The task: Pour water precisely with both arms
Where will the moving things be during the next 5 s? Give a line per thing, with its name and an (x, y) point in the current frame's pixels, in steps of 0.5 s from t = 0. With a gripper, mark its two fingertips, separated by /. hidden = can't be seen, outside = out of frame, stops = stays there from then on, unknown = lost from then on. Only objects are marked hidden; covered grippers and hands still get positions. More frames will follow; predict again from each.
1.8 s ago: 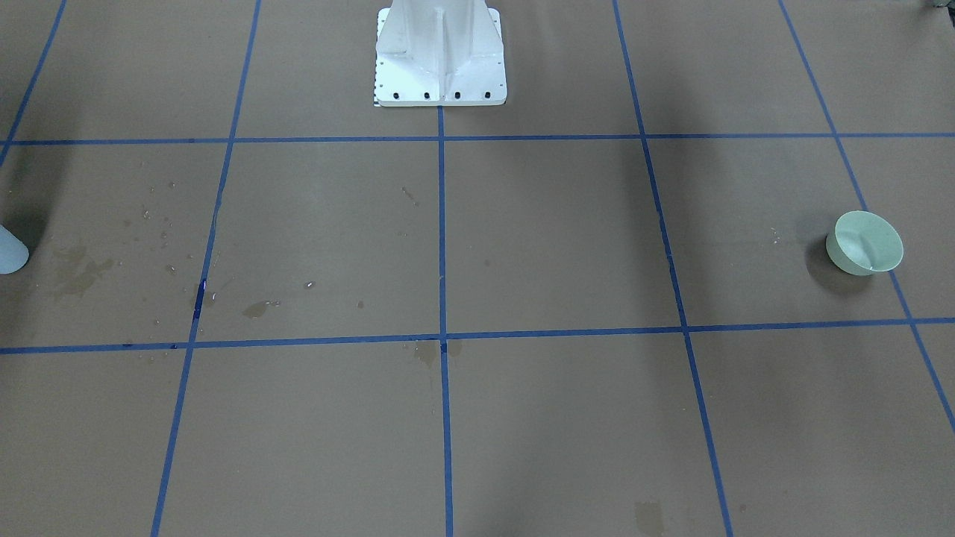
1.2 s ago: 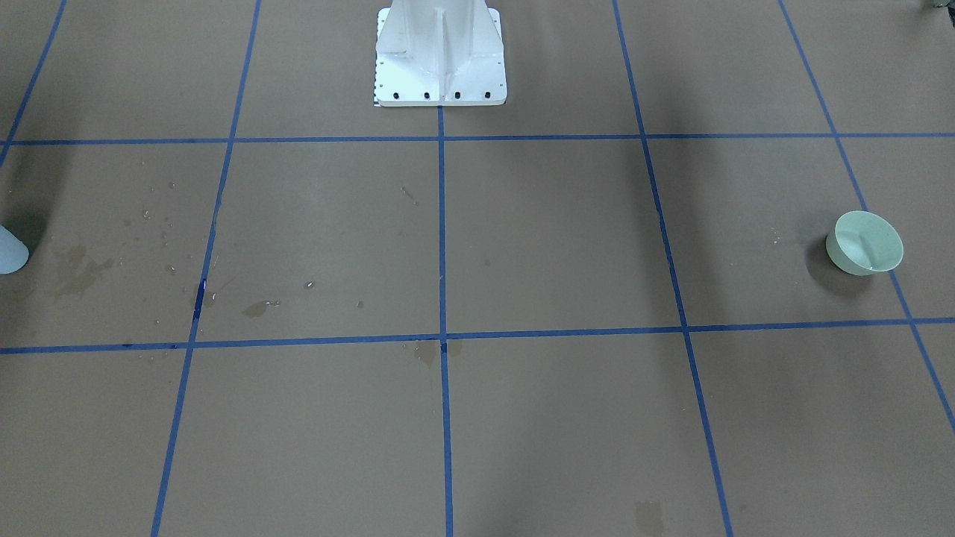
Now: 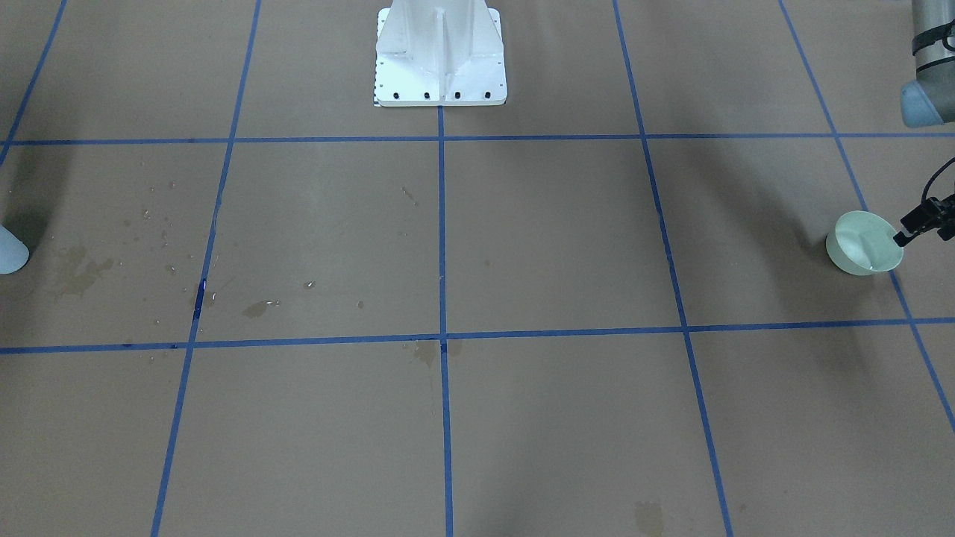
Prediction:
pale green bowl: (864, 243) (864, 243) (860, 249) (845, 258) (766, 275) (659, 293) (522, 273) (468, 273) (445, 273) stops
robot's left gripper: (941, 235)/(900, 240) (915, 244)/(875, 248) (888, 249)/(878, 250) (864, 249)/(863, 249) (844, 277)/(842, 277) (699, 284)/(698, 284) (552, 261)/(550, 261) (489, 260)/(487, 260) (476, 263)/(471, 264) (487, 252)/(448, 263) (550, 247)/(496, 264)

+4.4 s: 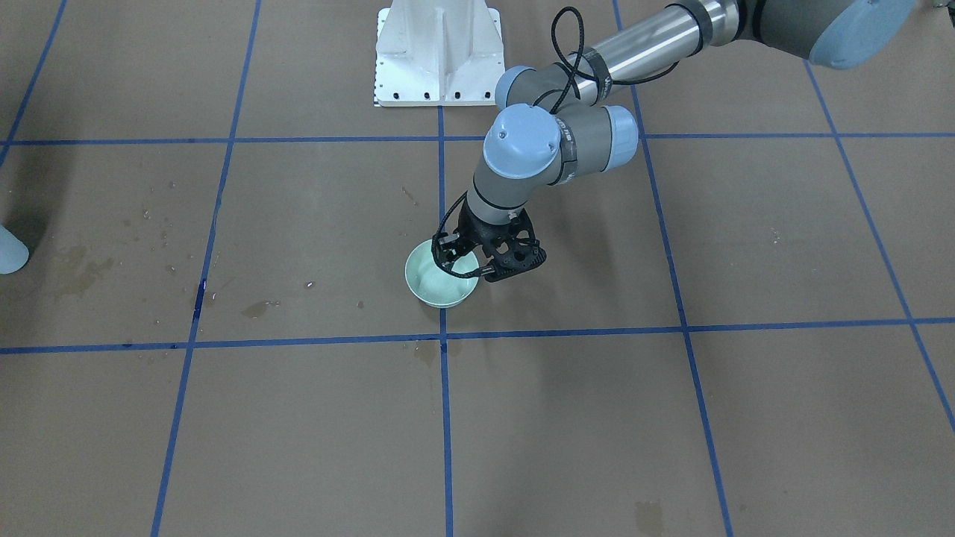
robot's left gripper: (485, 254)/(451, 264) (532, 249)/(479, 266) (602, 241)/(546, 258) (624, 238)/(569, 255) (633, 241)/(579, 260) (636, 242)/(582, 261) (637, 242)/(584, 261) (642, 243)/(589, 263) stops
robot's right gripper: outside outside outside outside outside outside outside (11, 216)/outside (17, 231)/outside (14, 242)/outside (14, 247)/outside

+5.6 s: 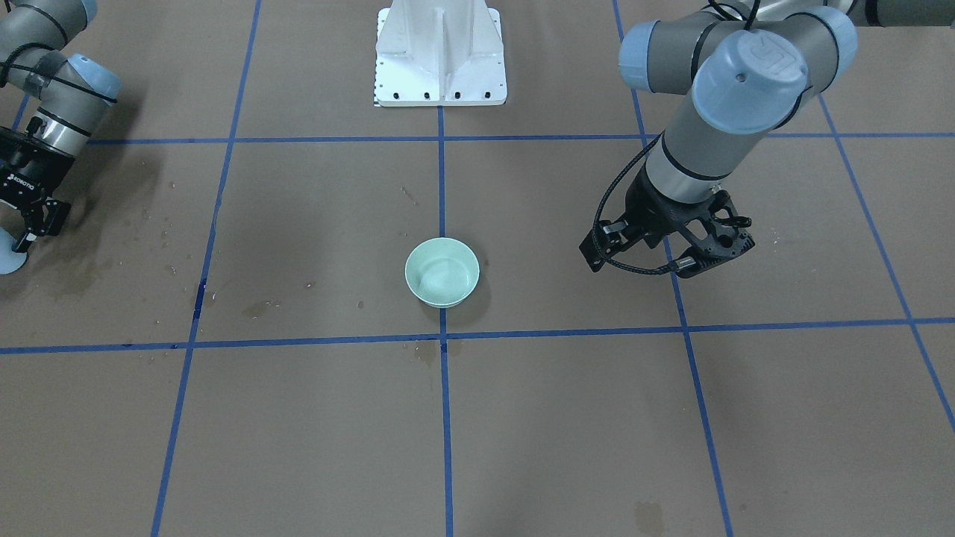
light blue cup: (4, 248) (4, 249) (3, 249) (2, 249) (1, 249) (0, 250) (0, 255) (0, 260) hidden (27, 273) (102, 265)
robot's right gripper: (16, 250)/outside (18, 252)/outside (22, 257)/outside (13, 259)/outside (2, 264)/outside outside outside outside outside (42, 301)/outside (131, 281)/(79, 292)

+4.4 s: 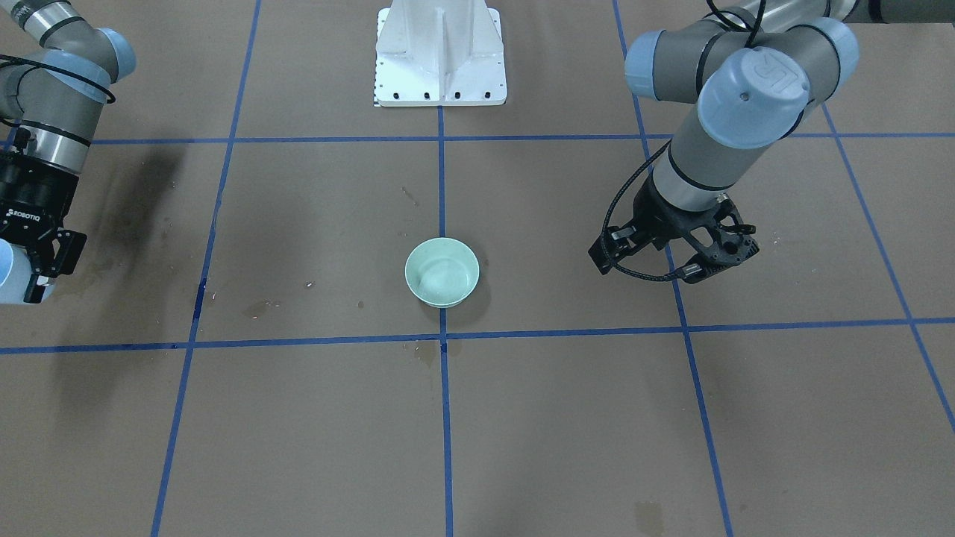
light blue cup: (12, 274) (87, 267) (182, 261) (290, 255) (332, 244) (365, 235) (389, 227) (403, 221) (412, 216) stops
robot's left gripper: (654, 245)/(604, 266) (657, 246)/(606, 267) (676, 253)/(623, 271) (701, 260)/(646, 277) (714, 263)/(658, 280) (719, 263)/(664, 280) (729, 263)/(675, 279) (739, 265)/(684, 282) (742, 266)/(688, 284) (751, 267)/(696, 284) (755, 266)/(701, 283)
robot's right gripper: (30, 299)/outside (107, 285)/(54, 292) (234, 264)/(187, 289) (331, 254)/(293, 284) (359, 246)/(325, 275) (397, 231)/(365, 259) (411, 228)/(380, 253) (417, 219)/(388, 242) (417, 214)/(390, 236) (412, 208)/(386, 231) (420, 212)/(395, 235)

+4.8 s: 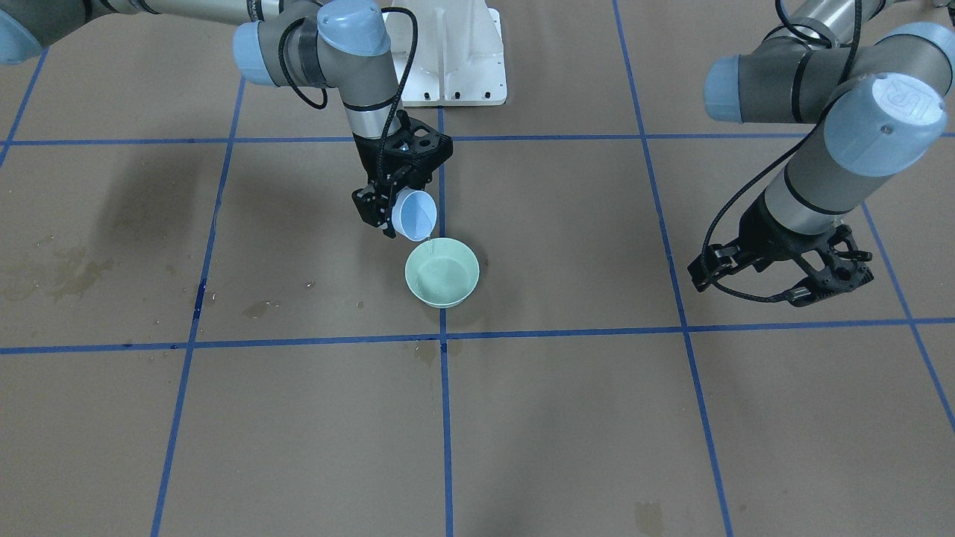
light blue cup: (413, 215) (420, 222) (426, 228) (430, 228) (434, 227) (431, 220) (353, 222) (225, 236) hidden hidden hidden
robot's right gripper: (416, 208)/(390, 231) (423, 217)/(398, 241) (425, 216)/(399, 240) (420, 215)/(395, 240) (424, 214)/(399, 240) (442, 214)/(414, 240) (401, 217)/(360, 238) (242, 258)/(185, 258) (70, 290)/(14, 272) outside outside

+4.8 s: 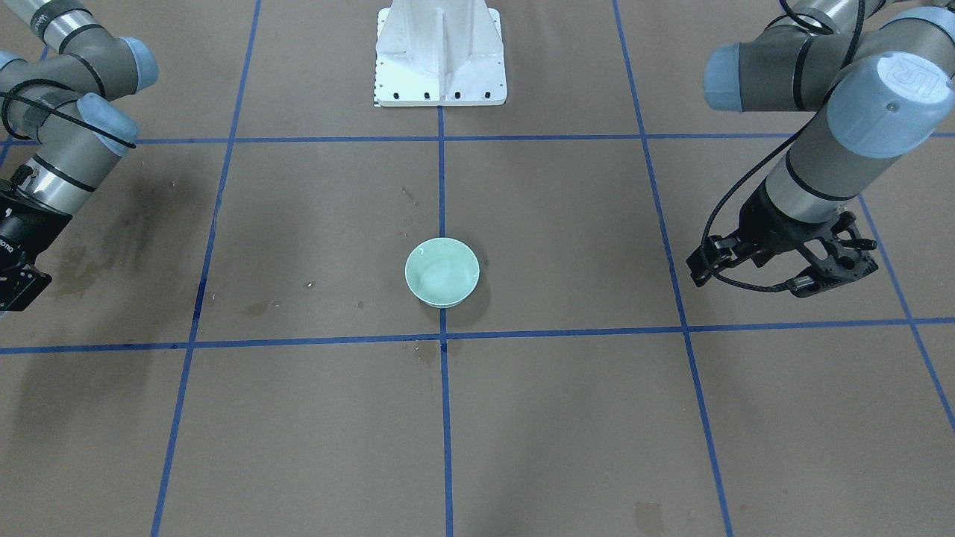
light blue cup: hidden hidden hidden (0, 294) (0, 287) (0, 279) (1, 274) (2, 272) stops
robot's right gripper: outside outside outside outside (1, 318)/outside outside (0, 299)/outside (3, 296)/outside (1, 295)/outside (5, 295)/outside (10, 294)/outside

